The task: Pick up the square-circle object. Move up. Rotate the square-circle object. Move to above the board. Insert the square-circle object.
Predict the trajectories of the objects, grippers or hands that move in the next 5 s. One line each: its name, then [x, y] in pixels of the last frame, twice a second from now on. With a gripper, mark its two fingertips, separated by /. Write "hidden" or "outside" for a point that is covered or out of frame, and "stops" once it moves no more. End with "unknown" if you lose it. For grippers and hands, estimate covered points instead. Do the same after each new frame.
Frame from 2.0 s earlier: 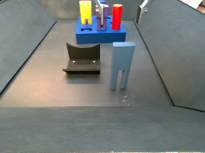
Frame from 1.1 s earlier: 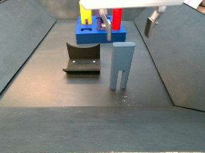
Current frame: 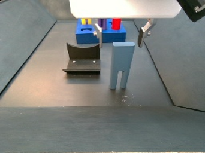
blue-grey two-legged square-circle peg: [122, 63] [122, 63] [122, 63] [122, 63] [122, 63] [123, 63] [126, 63] [127, 56] [129, 46] [132, 23] [133, 9]
gripper: [104, 46]/[137, 46] [108, 51]/[140, 50] [107, 58]/[138, 57] [108, 59]/[138, 57] [108, 59]/[139, 57] [116, 57]/[130, 57] [118, 58]/[132, 57] [120, 57]/[133, 57] [122, 39]/[137, 39] [127, 10]/[141, 10] outside

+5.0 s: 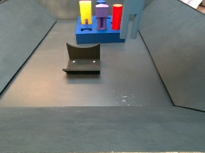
blue-grey two-legged square-circle peg: [133, 9] [132, 9] [132, 9] [132, 9] [131, 9] [131, 9] [131, 9] [131, 9] [132, 9] [132, 11] [132, 17]
gripper: outside outside outside/[140, 0] outside/[139, 0] outside/[137, 1] outside/[134, 1] outside/[132, 0] outside outside outside [139, 10]/[126, 10]

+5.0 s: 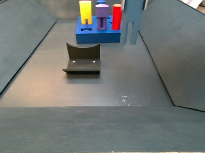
blue-grey two-legged square-circle peg: [132, 17] [129, 35] [128, 41] stops
gripper: [139, 10]/[126, 10] [135, 30]/[124, 30] [140, 35]/[115, 35] [144, 17]/[117, 16] [144, 13]/[119, 15] [142, 12]/[122, 17] [137, 11]/[126, 18] [133, 10]/[131, 19] [129, 10]/[136, 19] [125, 10]/[141, 19] [121, 11]/[144, 18]

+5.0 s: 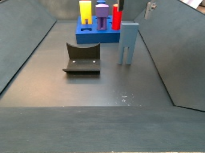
blue-grey two-legged square-circle peg: [128, 42] [128, 42] [128, 42] [128, 42] [128, 42] [134, 36] [143, 19] hidden hidden hidden hidden
gripper: [121, 11]/[144, 18] [119, 12]/[146, 17] [118, 14]/[146, 15] [119, 20]/[146, 20] [117, 37]/[142, 36] [128, 32]/[140, 32] [137, 13]/[150, 12] outside outside outside outside

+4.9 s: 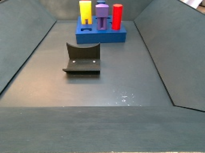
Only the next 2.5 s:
blue-grey two-legged square-circle peg: hidden hidden [114, 0] [113, 2] [113, 4] [112, 6]

